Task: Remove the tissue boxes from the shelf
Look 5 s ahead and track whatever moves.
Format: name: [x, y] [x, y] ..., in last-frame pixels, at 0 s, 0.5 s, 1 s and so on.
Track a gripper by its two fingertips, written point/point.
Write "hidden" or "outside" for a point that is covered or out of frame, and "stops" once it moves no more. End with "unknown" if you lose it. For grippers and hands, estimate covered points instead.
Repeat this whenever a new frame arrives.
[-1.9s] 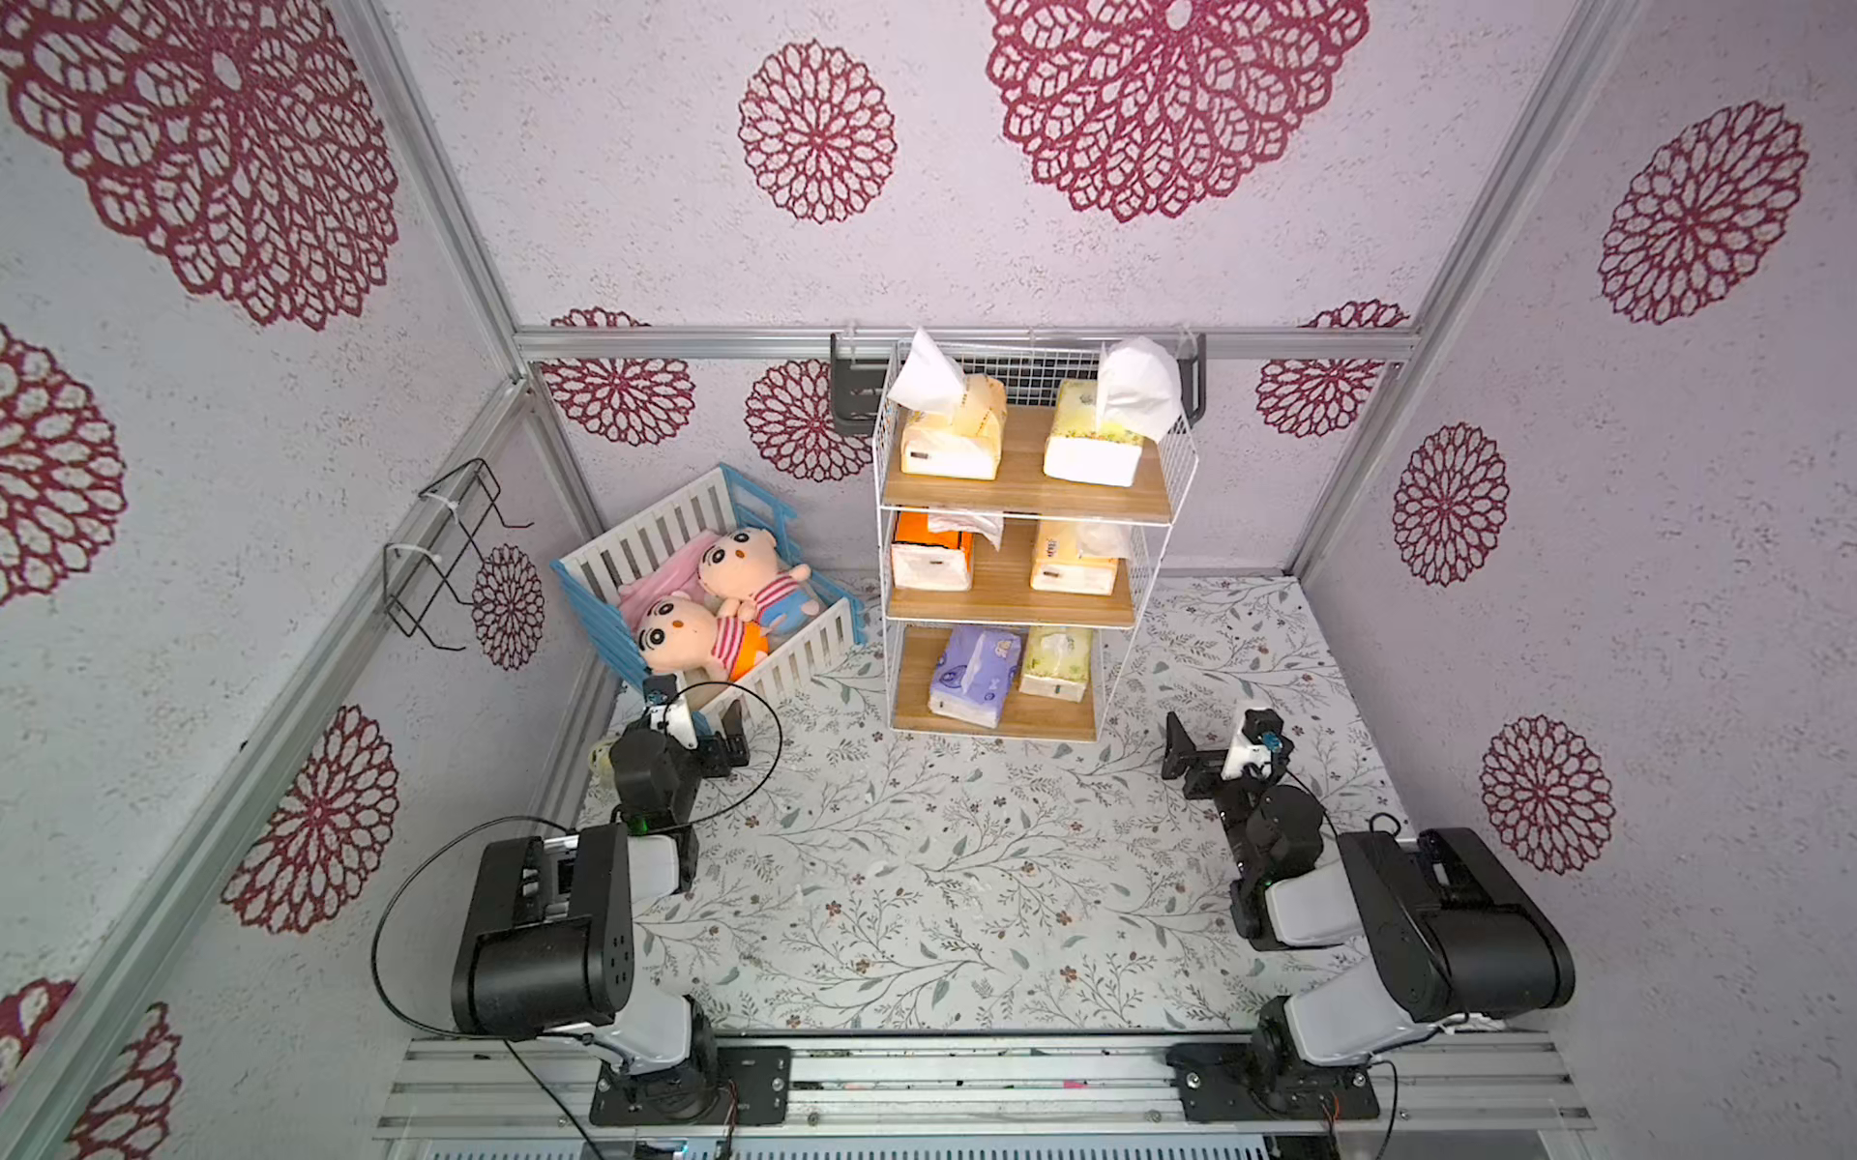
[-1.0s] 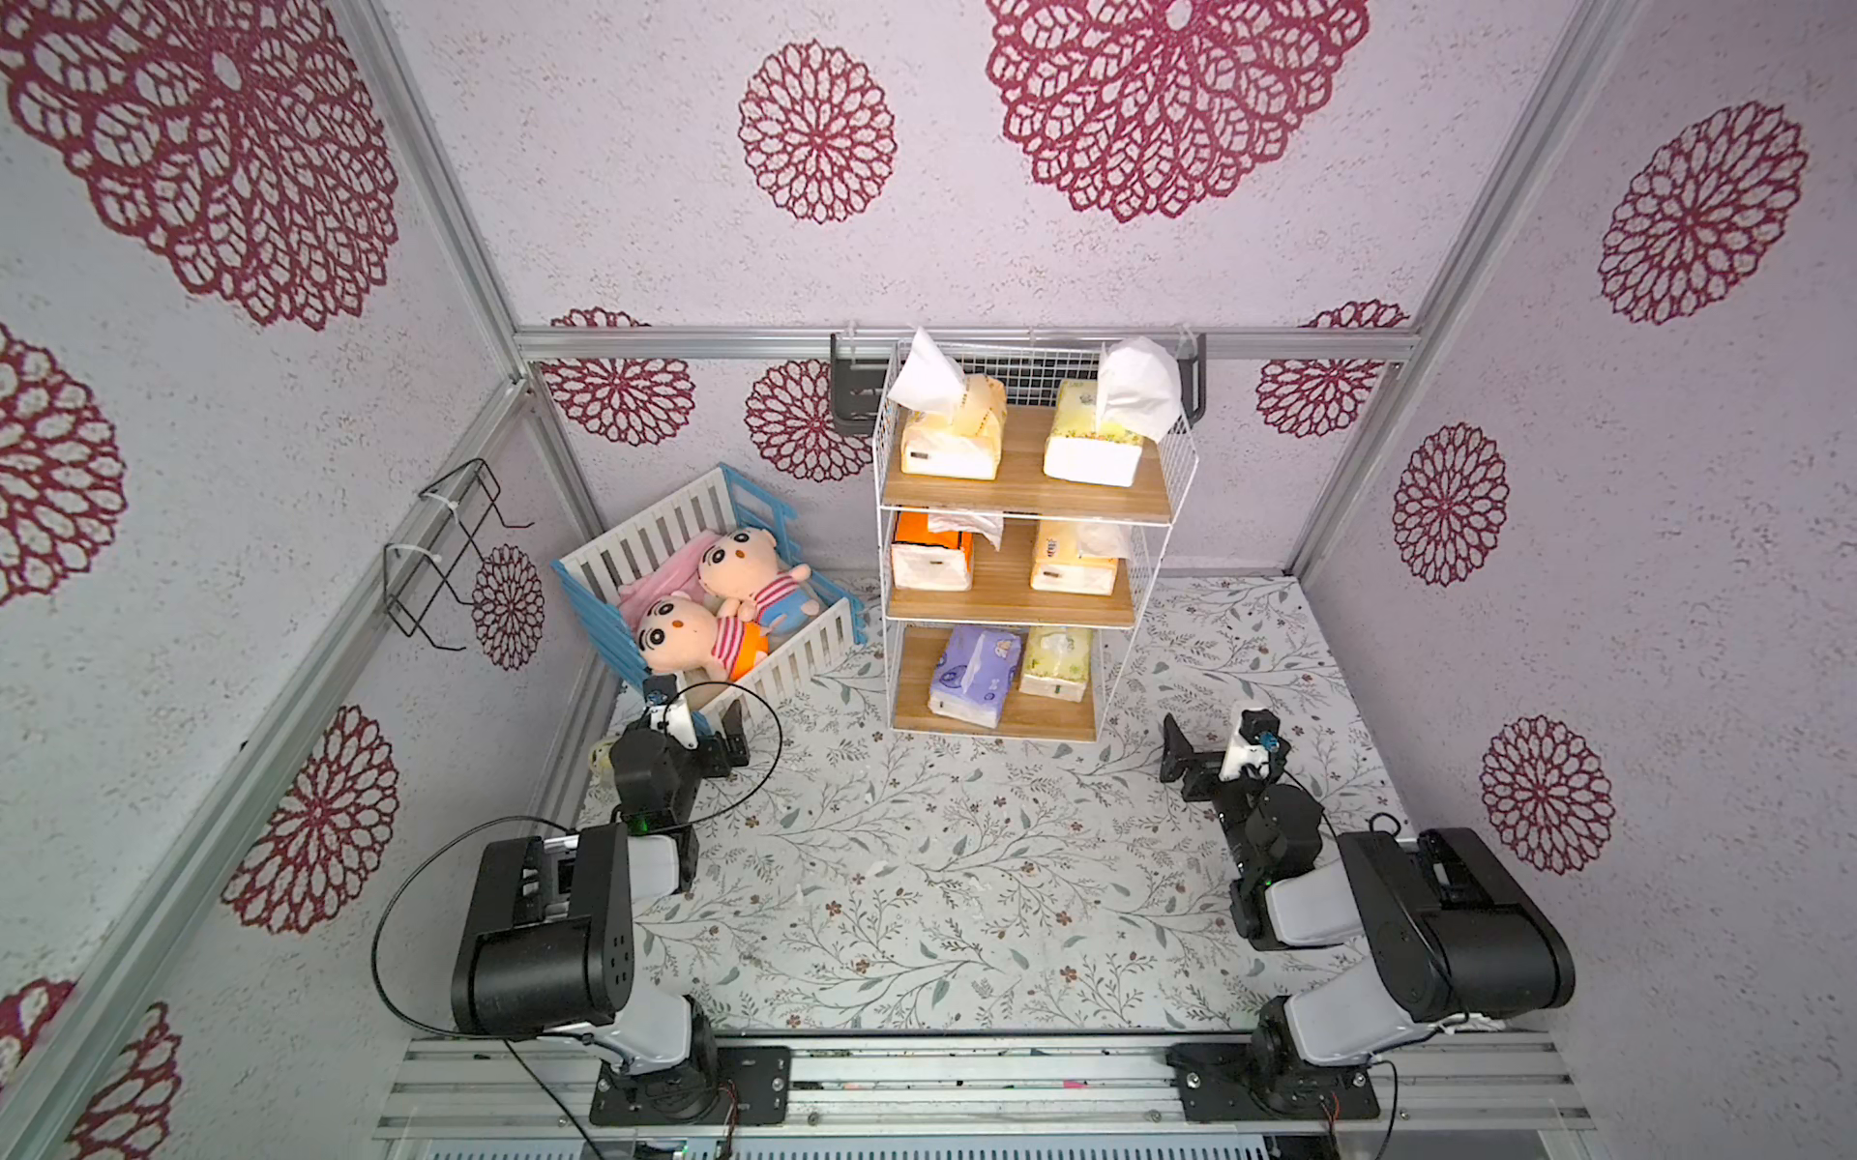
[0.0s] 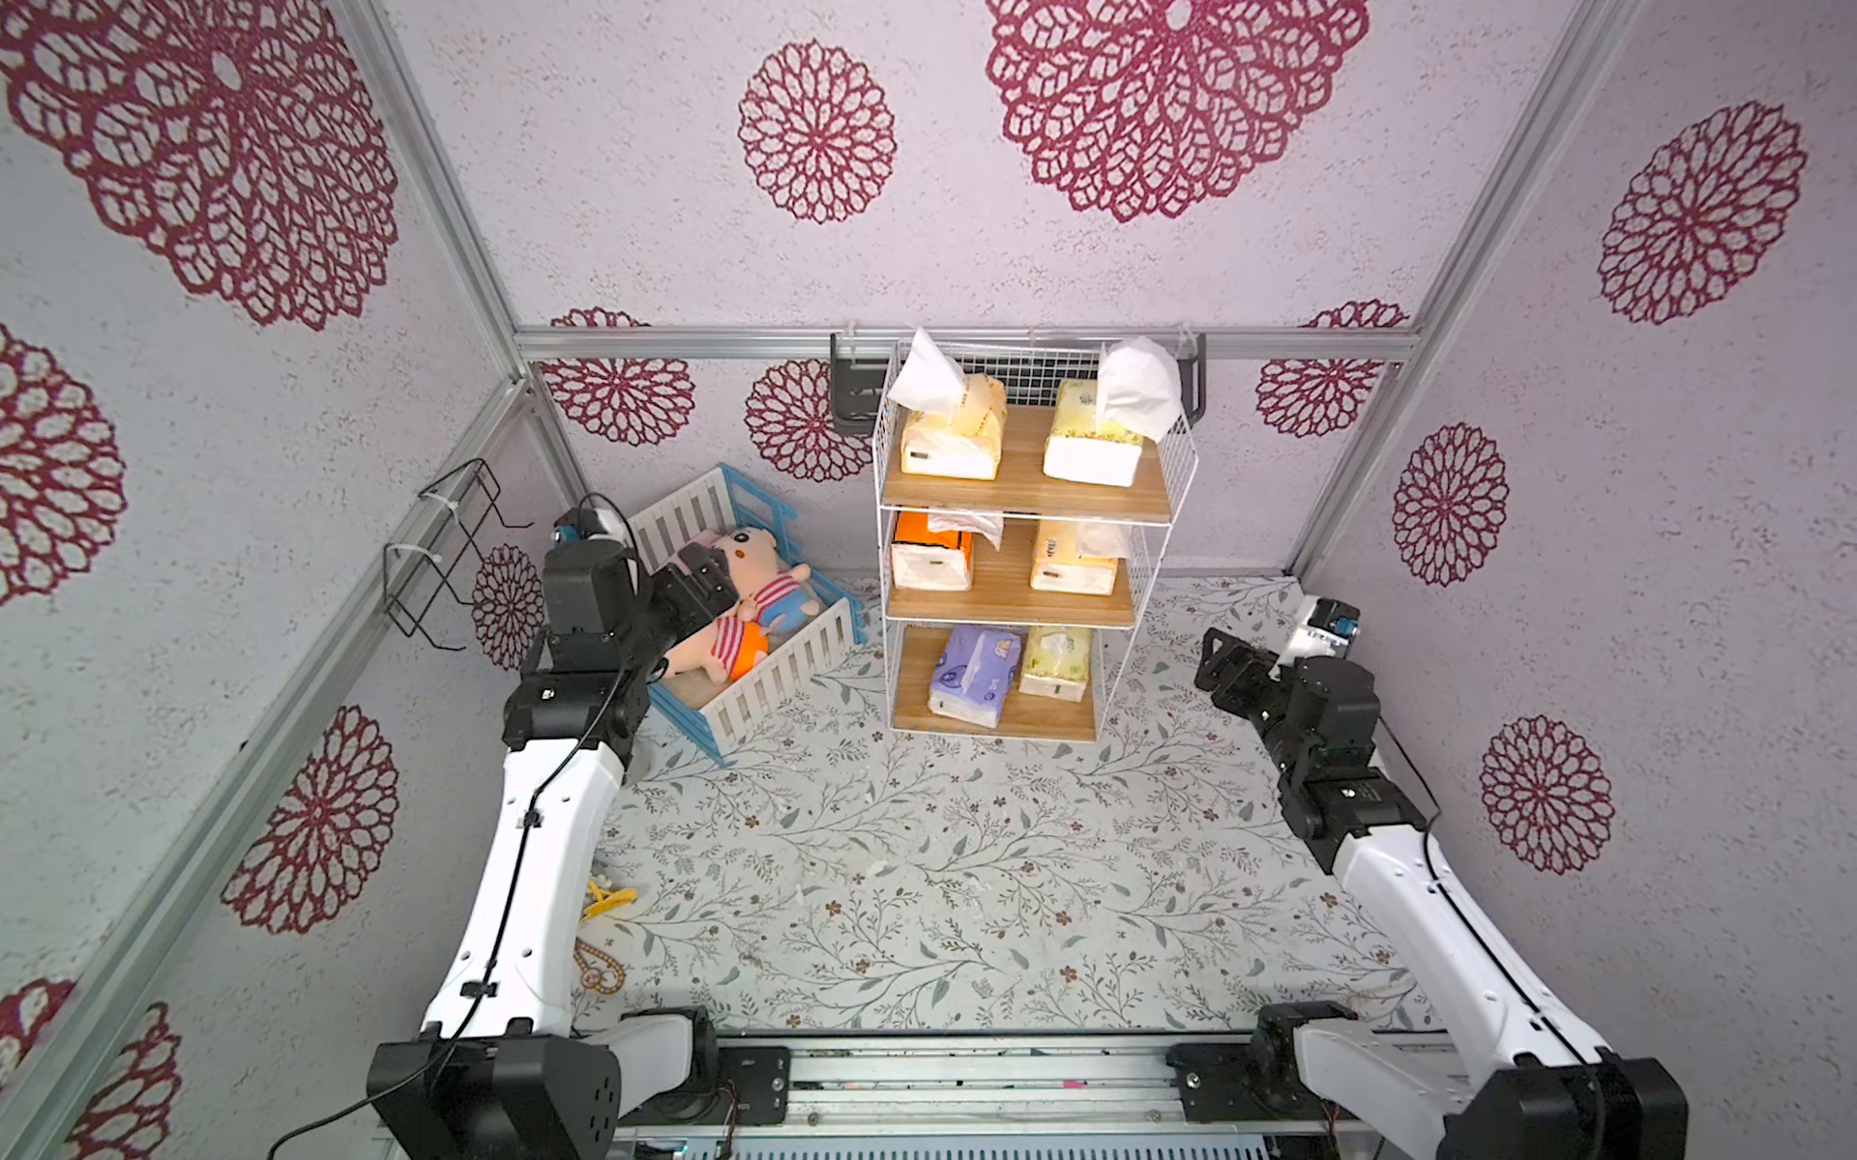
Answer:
robot's left gripper: [658, 600]/[723, 556] [755, 565]/[819, 554] [811, 577]/[869, 575] [825, 597]/[882, 597] [825, 608]/[884, 610] [823, 603]/[882, 601] [816, 595]/[876, 590] [810, 593]/[873, 584] [813, 587]/[878, 577] [816, 593]/[880, 585] [814, 603]/[879, 596]
robot's right gripper: [1207, 633]/[1264, 656] [1092, 544]/[1125, 555] [971, 400]/[1005, 417] [957, 414]/[1003, 436] [955, 428]/[1003, 452] [955, 428]/[997, 448] [966, 441]/[974, 445] [974, 438]/[976, 439] [944, 433]/[1004, 452] [939, 432]/[992, 449] [958, 440]/[976, 446]

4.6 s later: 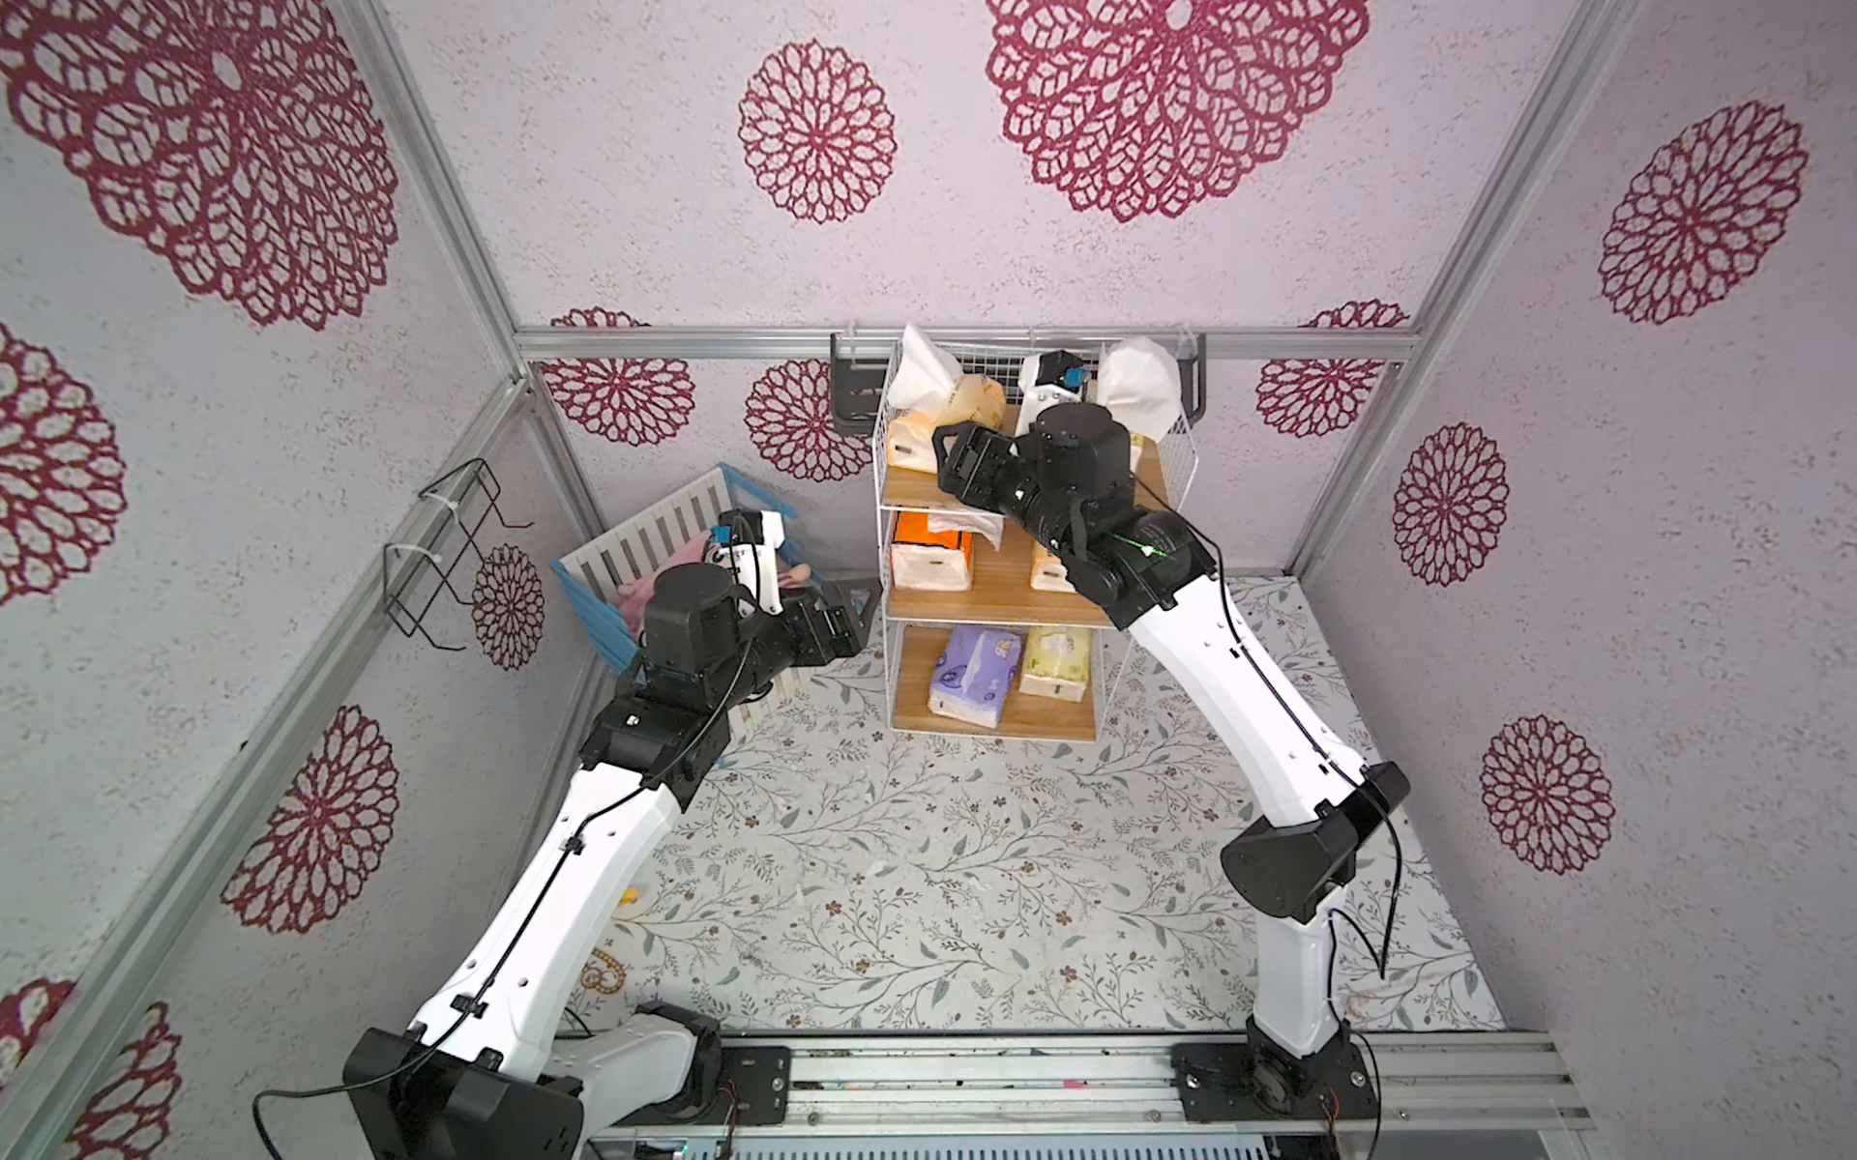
pale orange tissue pack: [946, 420] [947, 418] [949, 415] [959, 431] [963, 438] [959, 436] [948, 426] [942, 420] [950, 441] [967, 479] [975, 543]
robot's right gripper: [938, 432]/[988, 449] [965, 440]/[972, 443] [966, 431]/[968, 432] [1003, 522]/[1023, 526] [970, 431]/[1019, 444] [941, 445]/[997, 457] [931, 458]/[986, 466] [959, 453]/[960, 454] [972, 468]/[974, 468] [1016, 520]/[1018, 520] [1010, 576]/[1012, 575]

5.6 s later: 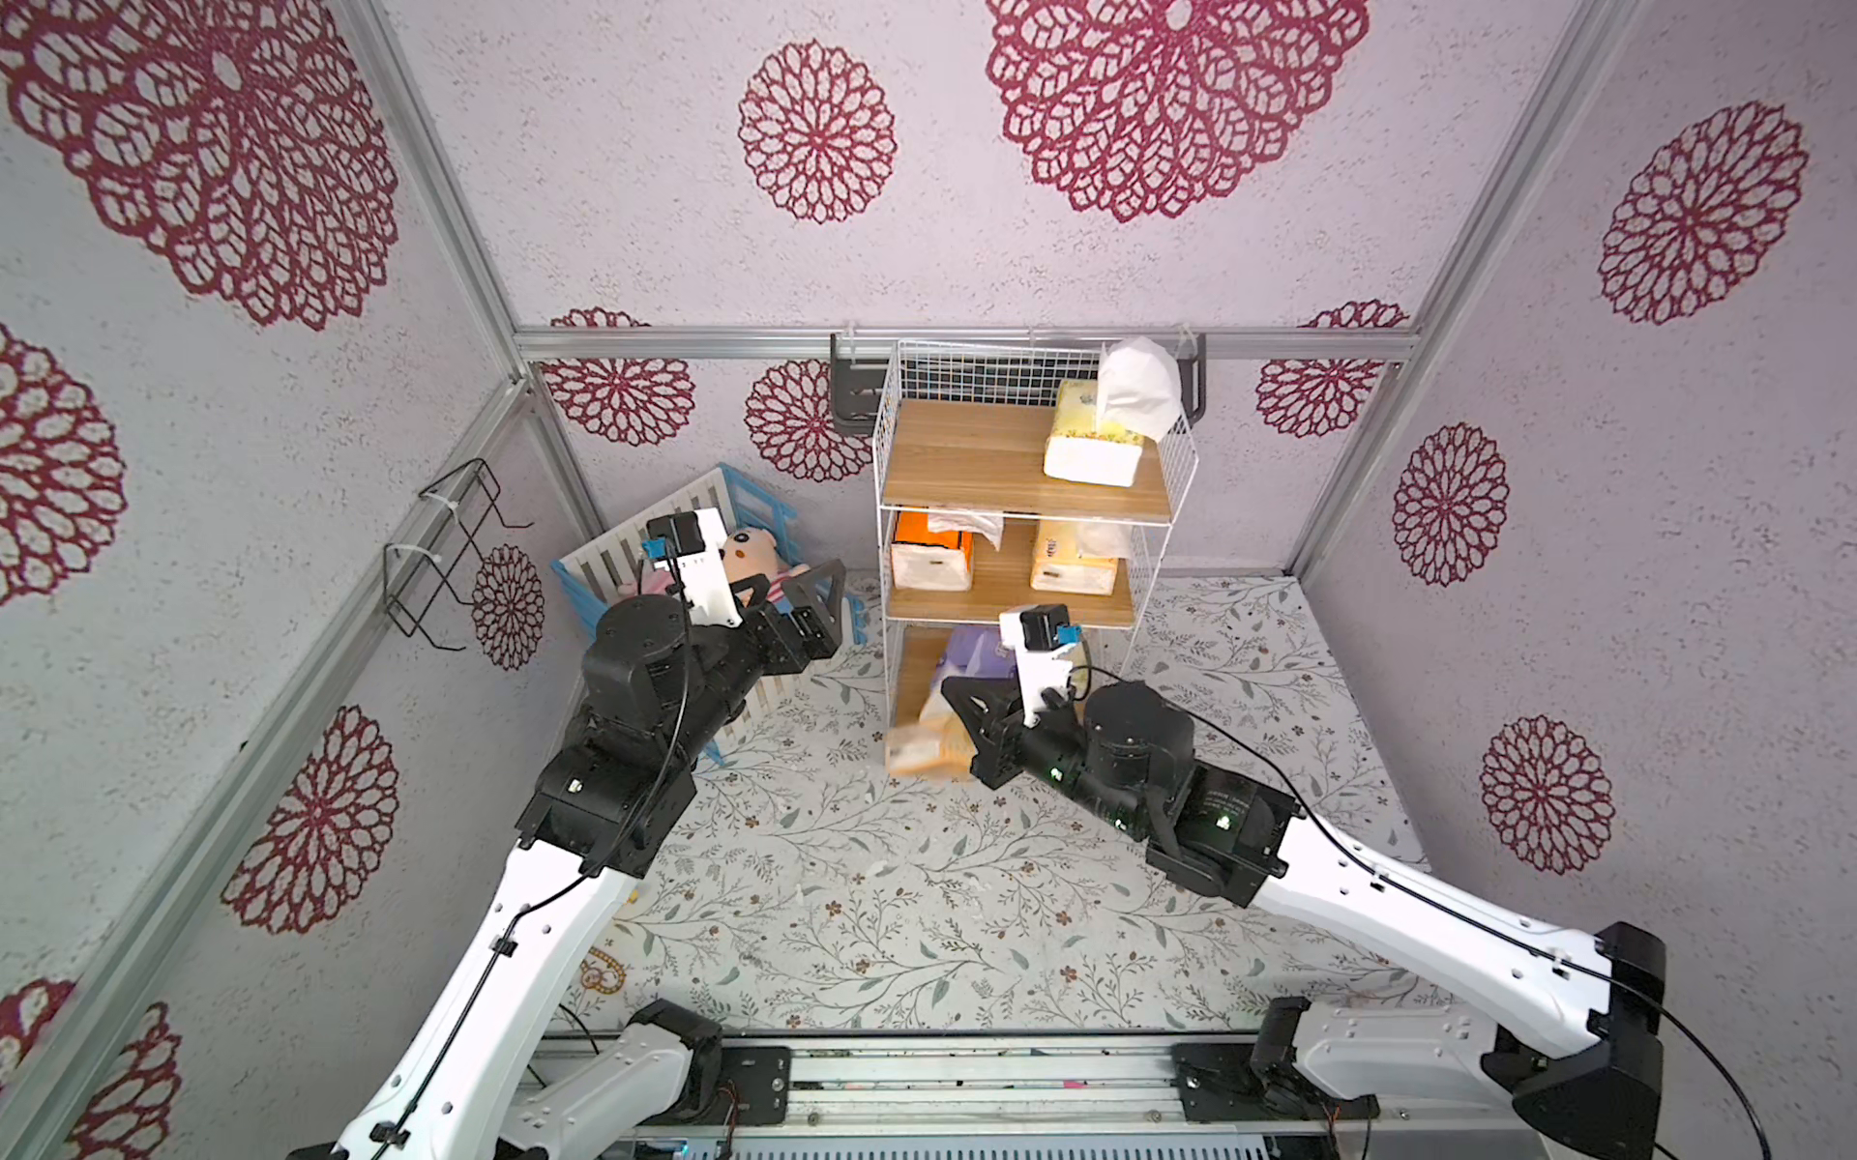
pale orange tissue pack: [943, 737] [902, 922] [902, 922] [895, 915] [879, 884] [879, 880] [879, 879] [879, 879] [879, 879] [869, 876] [859, 873]
robot's left gripper: [766, 581]/[841, 567] [752, 660]/[825, 644] [770, 798]/[830, 760] [786, 837]/[839, 790] [778, 848]/[830, 798] [771, 884]/[824, 832] [782, 857]/[829, 806] [762, 767]/[817, 724] [763, 700]/[825, 658] [752, 703]/[815, 662] [804, 620]/[868, 583]
robot's right gripper: [944, 686]/[945, 686] [931, 813]/[950, 806] [966, 949]/[1006, 939] [947, 912]/[985, 911] [916, 819]/[951, 821] [941, 870]/[971, 870] [897, 873]/[929, 875] [907, 828]/[942, 831] [931, 879]/[960, 881] [879, 857]/[911, 859] [962, 685]/[1001, 691]

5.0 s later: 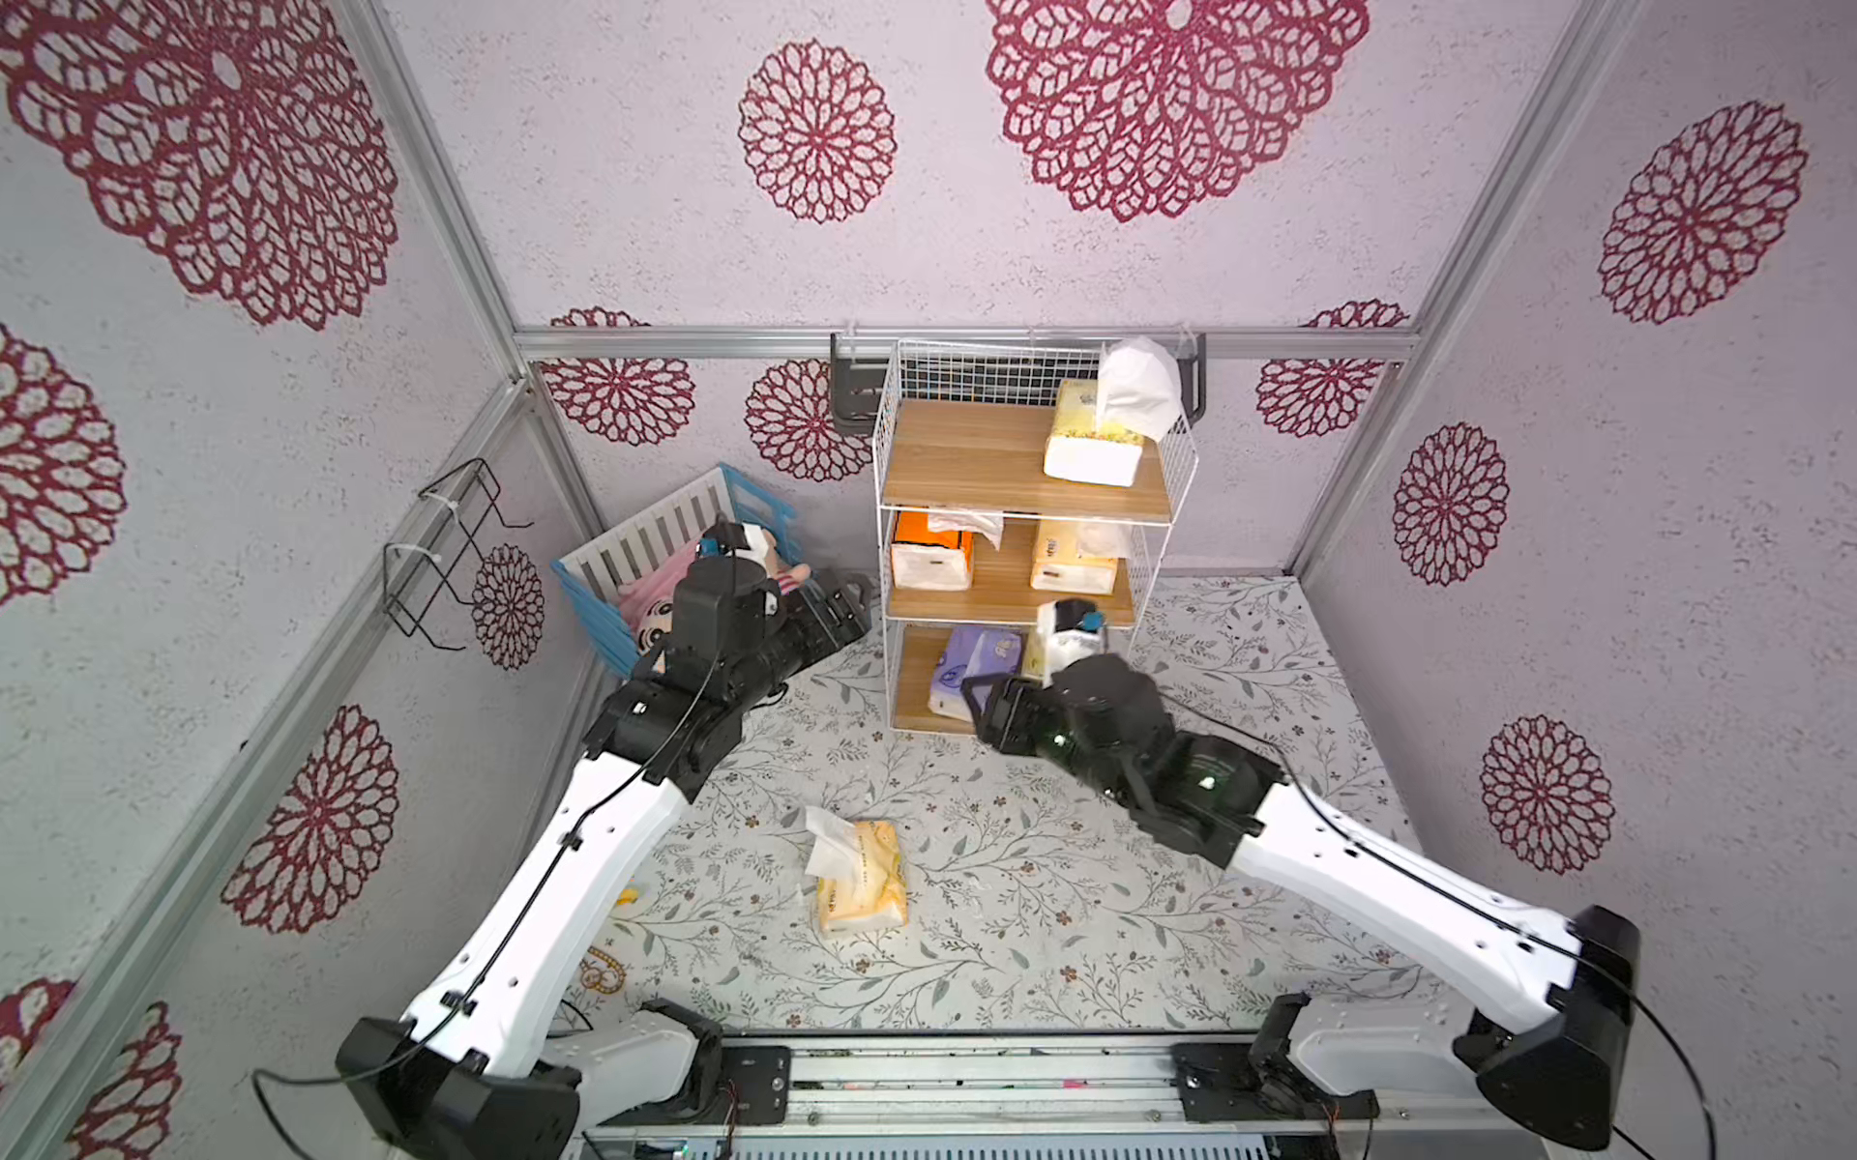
robot's left gripper: [804, 621]/[868, 583] [861, 574]/[921, 542] [874, 578]/[936, 552] [882, 579]/[940, 557] [883, 580]/[939, 559] [882, 578]/[941, 556] [885, 571]/[947, 549] [884, 570]/[946, 546] [886, 571]/[948, 547] [894, 579]/[954, 556] [895, 588]/[955, 565]
robot's right gripper: [962, 686]/[1001, 691] [1027, 456]/[1089, 482] [1057, 441]/[1116, 469] [1084, 414]/[1141, 445] [1086, 426]/[1131, 449] [1100, 448]/[1104, 451] [1101, 469]/[1104, 470] [1079, 465]/[1128, 489] [1076, 429]/[1129, 464] [1070, 433]/[1121, 466] [1085, 442]/[1088, 444]

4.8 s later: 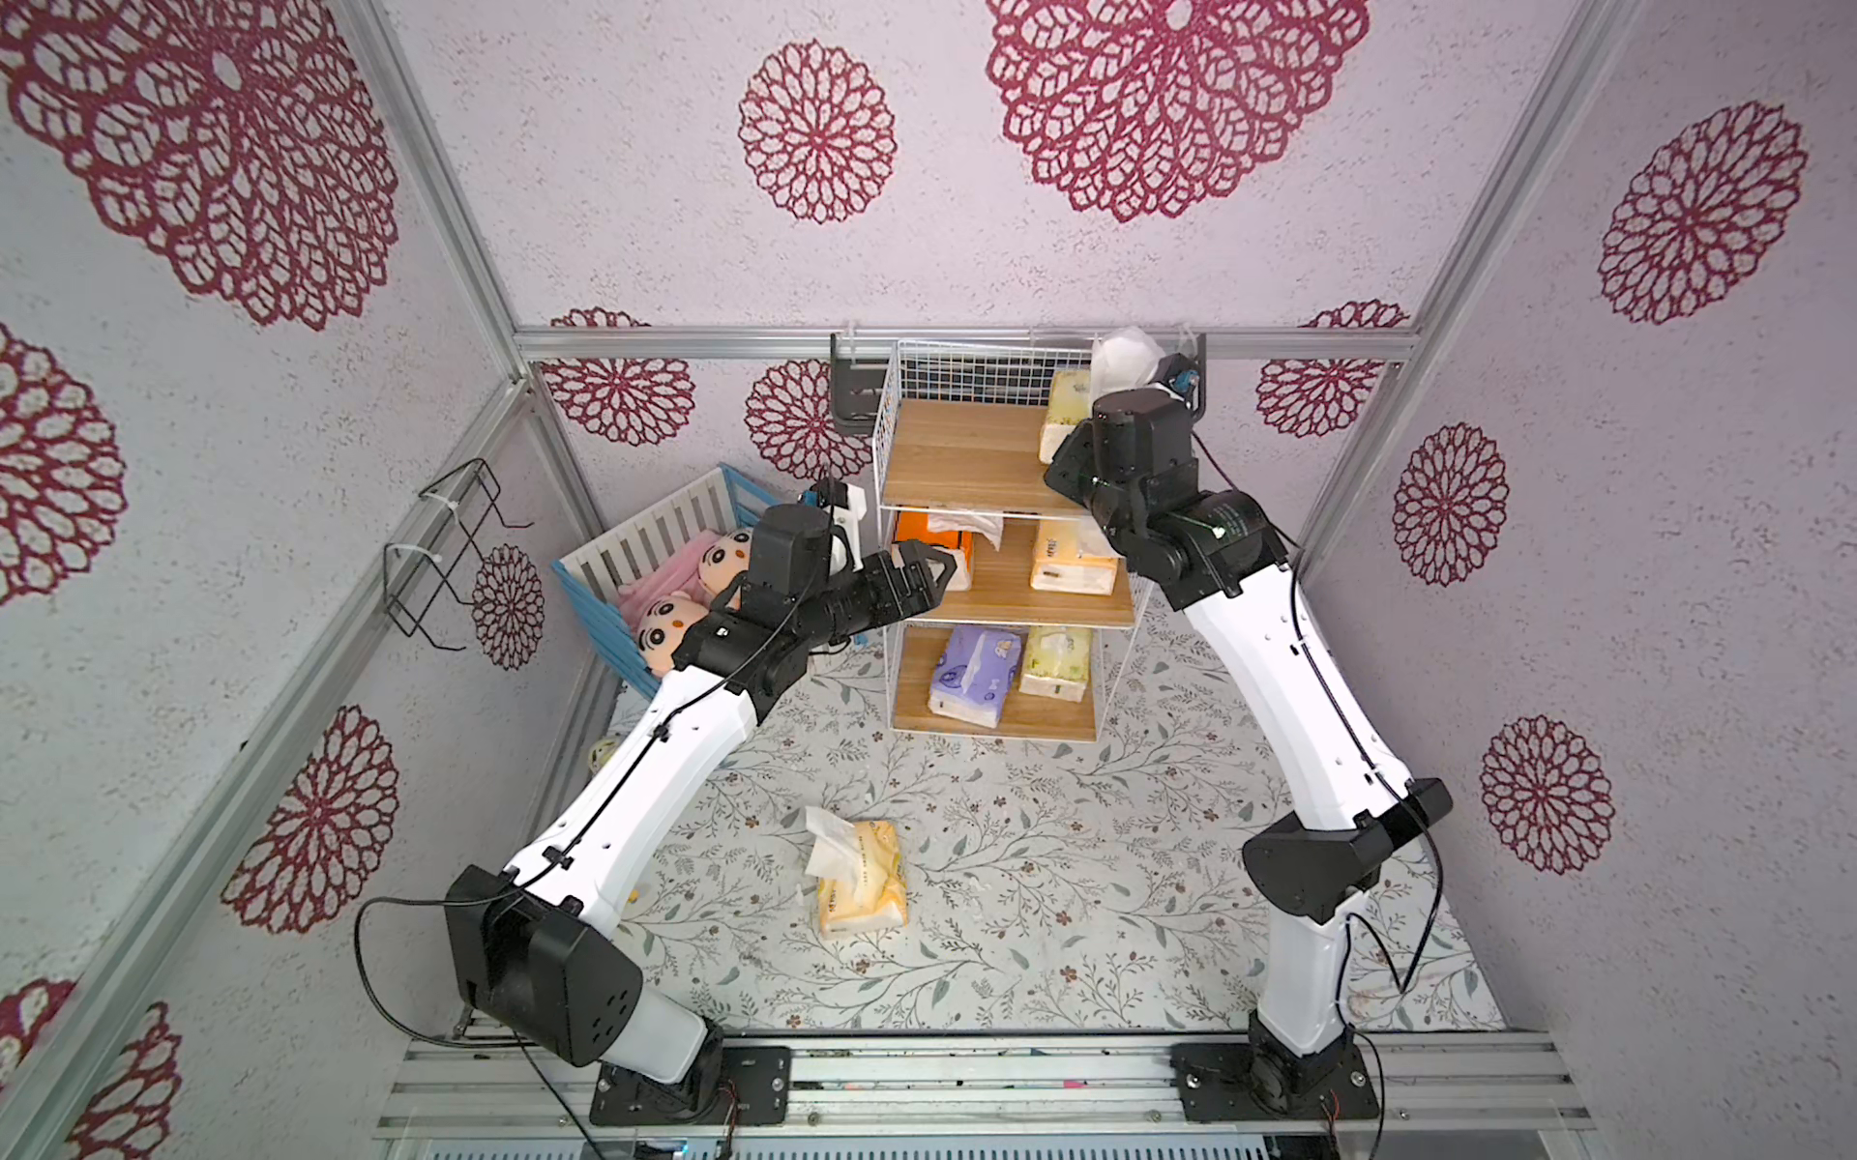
robot's left gripper: [895, 587]/[955, 564] [894, 592]/[953, 569] [901, 575]/[962, 551] [950, 501]/[997, 462] [872, 562]/[937, 543] [853, 606]/[920, 591] [881, 575]/[937, 564] [889, 569]/[926, 564] [926, 550]/[965, 549] stops
robot's right gripper: [1073, 437]/[1099, 452] [1082, 444]/[1084, 445] [1092, 433]/[1141, 454] [1074, 409]/[1136, 446] [1069, 418]/[1122, 462] [1070, 420]/[1121, 465] [1081, 414]/[1124, 454] [1099, 421]/[1101, 423] [1118, 433]/[1119, 434] [1083, 415]/[1144, 452] [1090, 403]/[1145, 449]

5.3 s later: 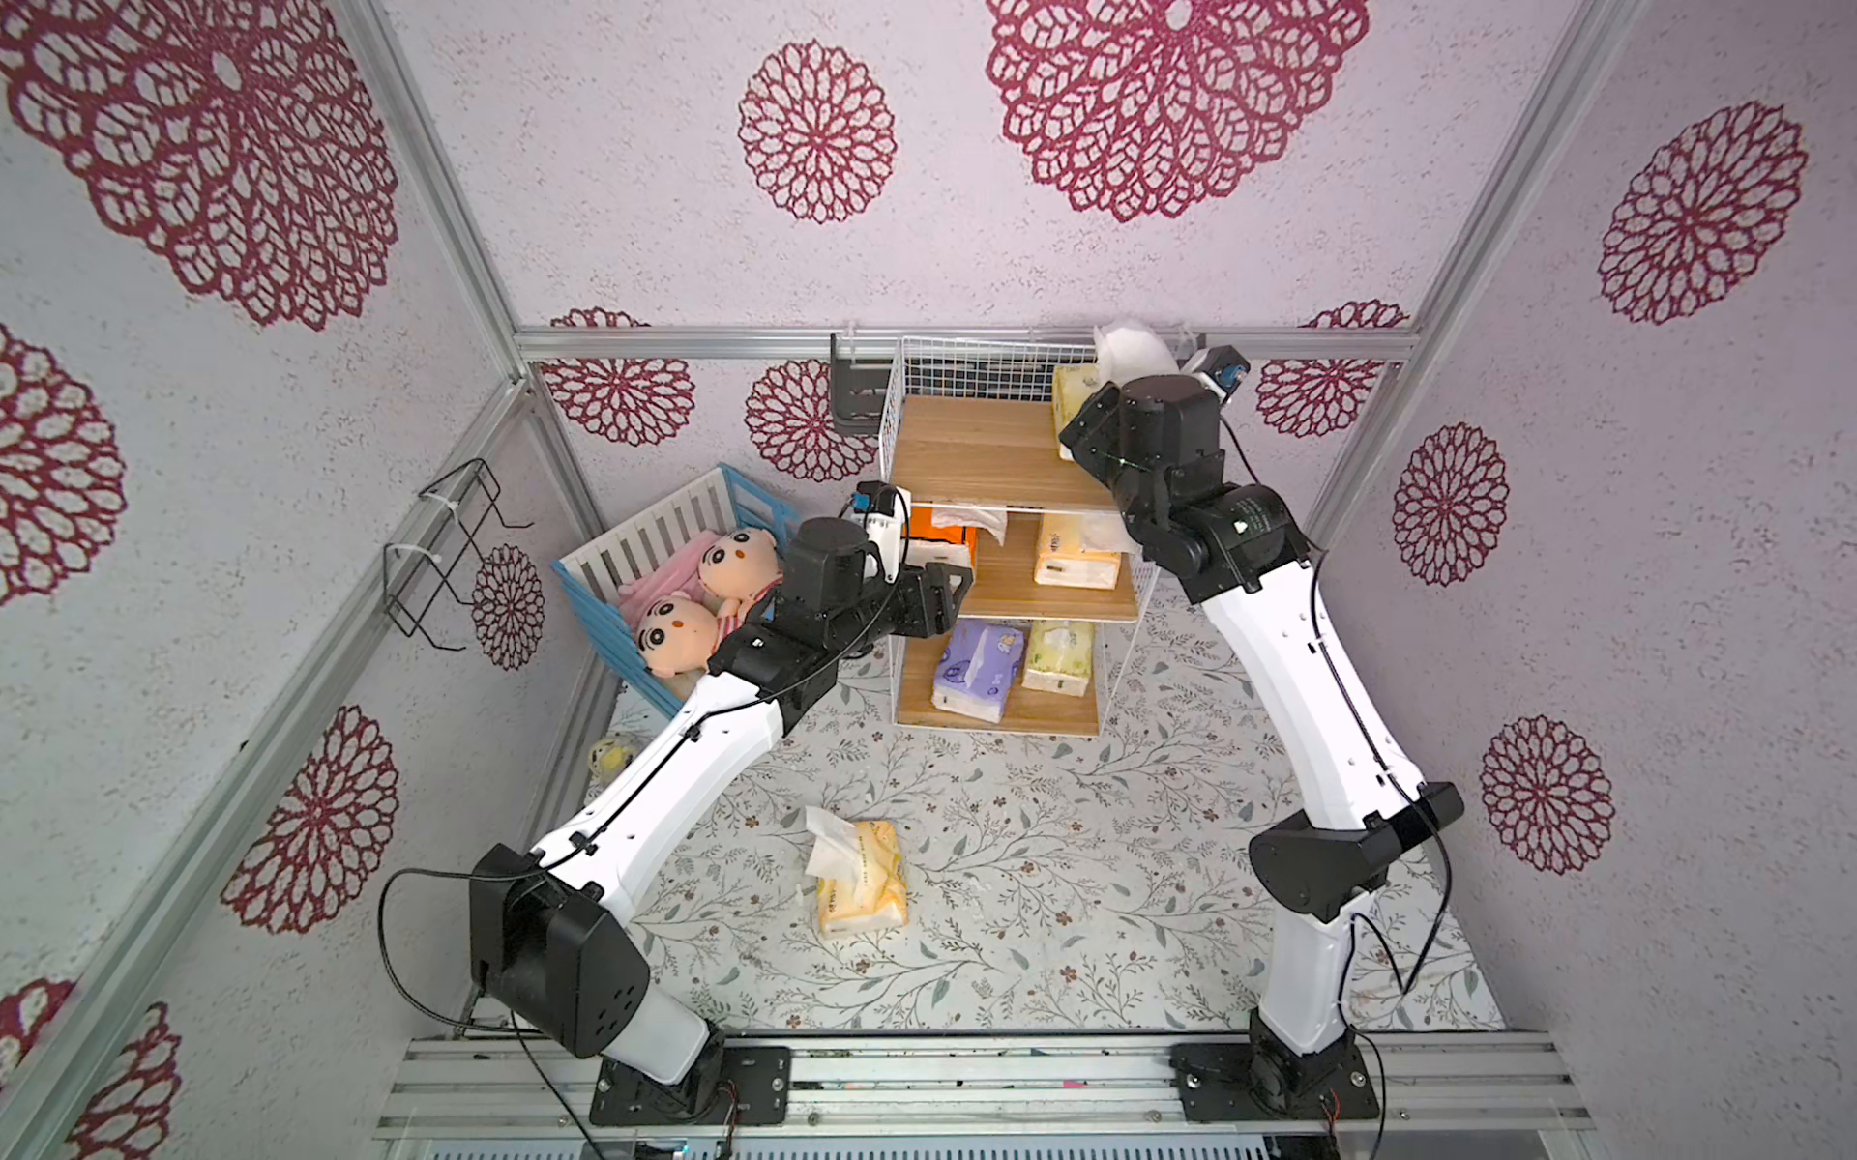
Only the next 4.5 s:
robot's left gripper: [924, 574]/[972, 576] [930, 595]/[976, 599] [934, 598]/[979, 603] [935, 598]/[980, 603] [951, 572]/[997, 576] [954, 571]/[1005, 576] [952, 580]/[1002, 586] [953, 596]/[1003, 605] stops
robot's right gripper: [1092, 400]/[1146, 447] [1086, 396]/[1130, 438] [1105, 408]/[1106, 409] [1107, 418]/[1109, 419] [1126, 471]/[1129, 473] [1091, 394]/[1156, 446] [1087, 391]/[1134, 440] [1090, 397]/[1139, 449] [1099, 408]/[1107, 417] [1102, 414]/[1104, 415]

